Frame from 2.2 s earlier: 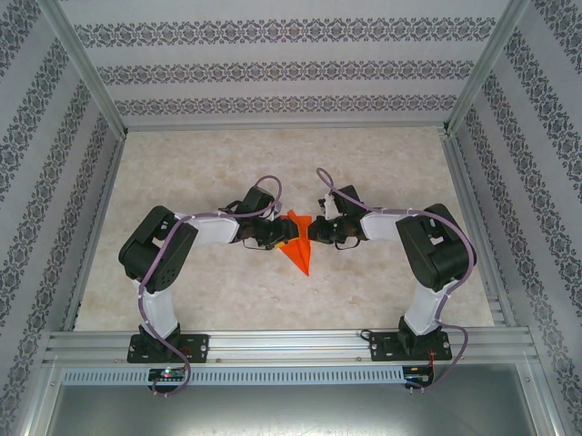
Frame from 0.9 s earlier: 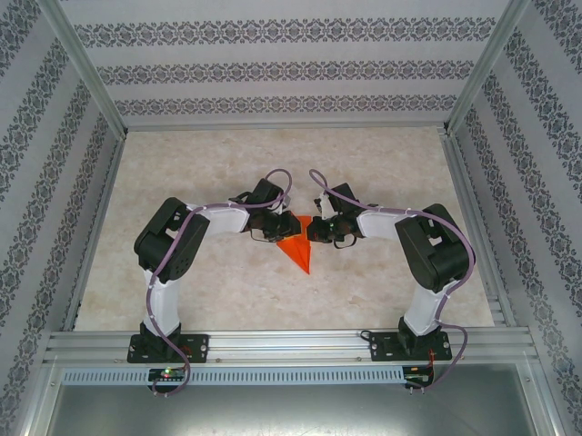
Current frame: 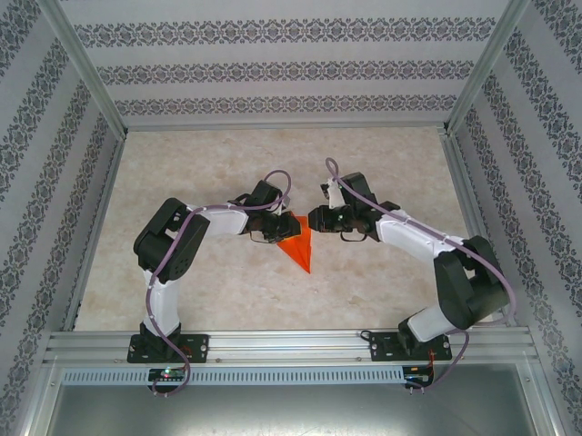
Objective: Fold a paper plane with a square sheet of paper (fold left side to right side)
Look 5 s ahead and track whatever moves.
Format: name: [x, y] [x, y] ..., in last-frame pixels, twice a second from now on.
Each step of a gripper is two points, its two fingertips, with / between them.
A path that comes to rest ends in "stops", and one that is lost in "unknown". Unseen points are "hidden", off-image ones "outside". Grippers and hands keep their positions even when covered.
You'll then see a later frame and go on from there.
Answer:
robot's right gripper: [308, 223]/[312, 223] [297, 255]/[300, 256] [300, 262]/[303, 262] [300, 263]/[304, 263] [300, 265]/[303, 265] [303, 269]/[306, 269] [306, 272]/[309, 272] [311, 274]/[314, 273] [301, 268]/[304, 268] [303, 273]/[305, 273] [307, 268]/[308, 268]

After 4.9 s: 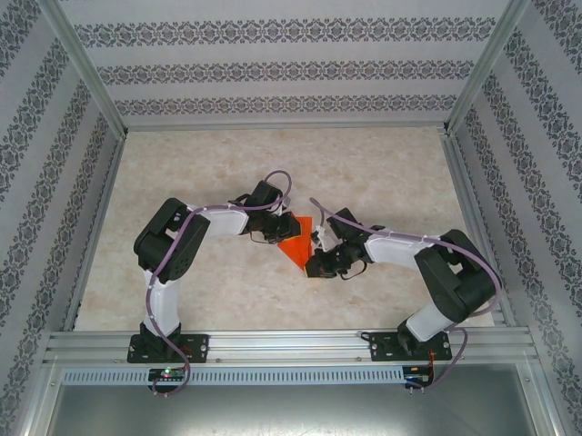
robot's left gripper: [296, 236]/[300, 235] [296, 237]/[300, 235] [296, 236]/[301, 234] [297, 236]/[300, 235] [303, 246]/[304, 246] [300, 239]/[301, 239] [293, 219]/[294, 218] [279, 205]/[282, 203] [269, 214]/[277, 211] [282, 235]/[292, 230] [288, 231]/[299, 226]
robot's right gripper: [306, 275]/[308, 275] [303, 257]/[303, 257] [306, 260]/[306, 260] [306, 260]/[306, 260] [306, 261]/[306, 261] [306, 261]/[306, 261] [306, 261]/[306, 261] [306, 260]/[306, 260] [306, 239]/[318, 238] [302, 242]/[310, 243] [308, 241]/[309, 241]

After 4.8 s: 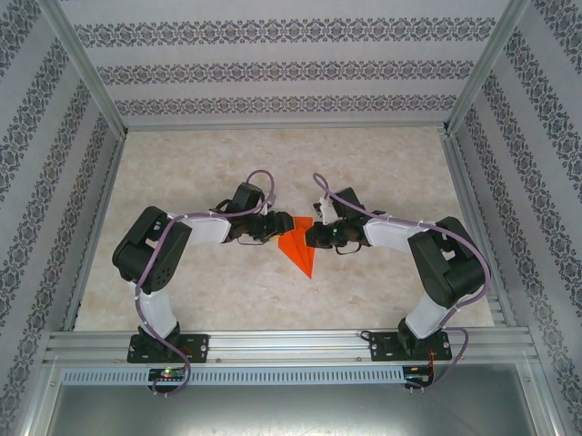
orange folded paper: [298, 241] [299, 241] [300, 239] [301, 223] [303, 183] [306, 183] [308, 183] [317, 187] [322, 193] [319, 212] [315, 228]
robot's left gripper: [283, 233]/[295, 228] [291, 230]/[303, 224] [301, 223]/[305, 221] [306, 202]/[306, 202] [306, 160]/[306, 160] [308, 160]/[309, 160] [308, 161]/[309, 160] [289, 170]/[302, 167] [224, 189]/[247, 187] [200, 198]/[227, 193] [203, 201]/[231, 195]
robot's right gripper: [306, 242]/[306, 242] [310, 241]/[311, 241] [316, 235]/[324, 236] [329, 224]/[344, 232] [320, 214]/[325, 222] [310, 207]/[311, 212] [313, 208]/[314, 210] [320, 215]/[322, 216] [336, 215]/[339, 213] [337, 219]/[338, 216] [323, 266]/[332, 240]

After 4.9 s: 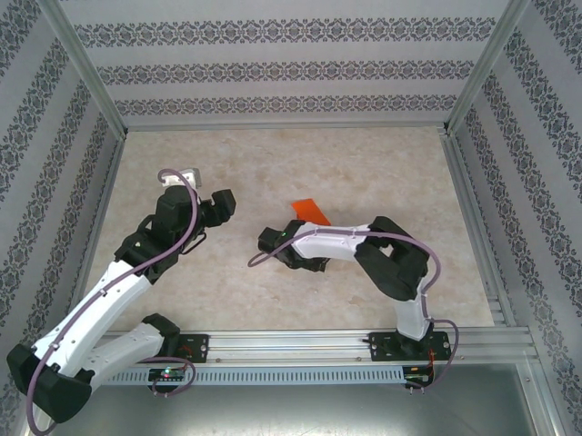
orange folded paper: [315, 229] [315, 227] [315, 227] [315, 231] [311, 238] [310, 241] stops
robot's left gripper: [201, 200]/[228, 194] [239, 209]/[262, 203] [288, 217]/[308, 208] [306, 215]/[310, 213] [300, 220]/[300, 220] [302, 224]/[303, 224] [303, 225]/[303, 225] [298, 228]/[306, 225] [283, 211]/[300, 215] [301, 254]/[320, 267] [301, 256]/[317, 268]
robot's right gripper: [326, 256]/[330, 237] [320, 259]/[344, 236] [333, 229]/[360, 227] [340, 227]/[364, 228] [326, 228]/[342, 232] [317, 224]/[328, 229] [316, 223]/[321, 226] [321, 228]/[321, 228] [326, 229]/[326, 229] [321, 228]/[322, 228] [320, 229]/[320, 229]

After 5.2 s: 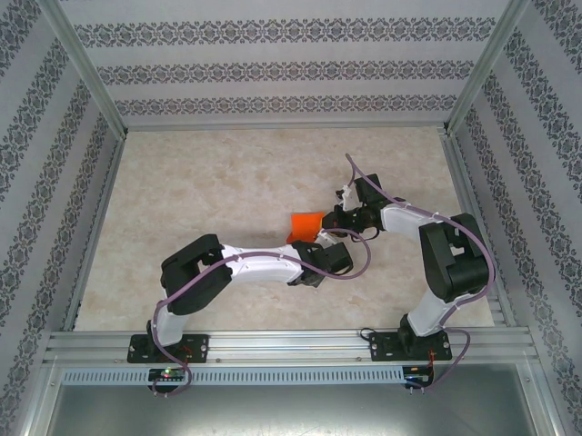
orange folded paper: [307, 243] [308, 243] [310, 242] [312, 238] [314, 235] stops
robot's left gripper: [300, 257]/[312, 267] [303, 260]/[308, 264] [305, 261]/[307, 263] [304, 253]/[306, 254] [314, 249]/[315, 249] [318, 251]/[320, 251] [320, 251]/[321, 251] [319, 250]/[323, 250] [305, 249]/[318, 247] [300, 235]/[310, 232] [309, 234]/[316, 231]
robot's right gripper: [320, 229]/[320, 229] [320, 230]/[320, 230] [322, 218]/[329, 221] [344, 214]/[357, 220] [334, 229]/[346, 235] [327, 231]/[339, 237] [320, 230]/[330, 235] stops

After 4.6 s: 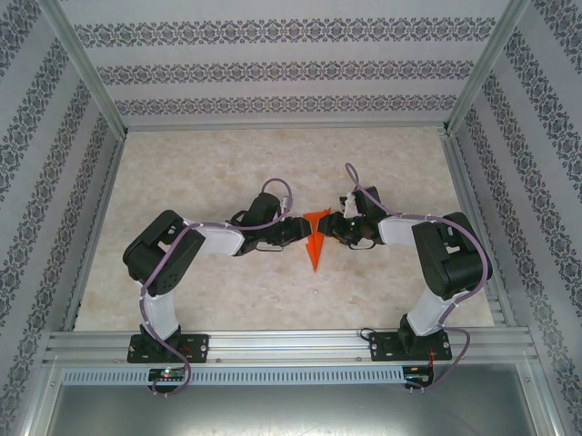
robot's left gripper: [303, 235]/[312, 231] [308, 235]/[316, 232] [311, 251]/[320, 248] [316, 254]/[323, 252] [319, 252]/[321, 251] [321, 252]/[321, 251] [320, 252]/[322, 251] [316, 250]/[322, 248] [300, 236]/[306, 233] [310, 234]/[314, 232] [311, 235]/[316, 232]

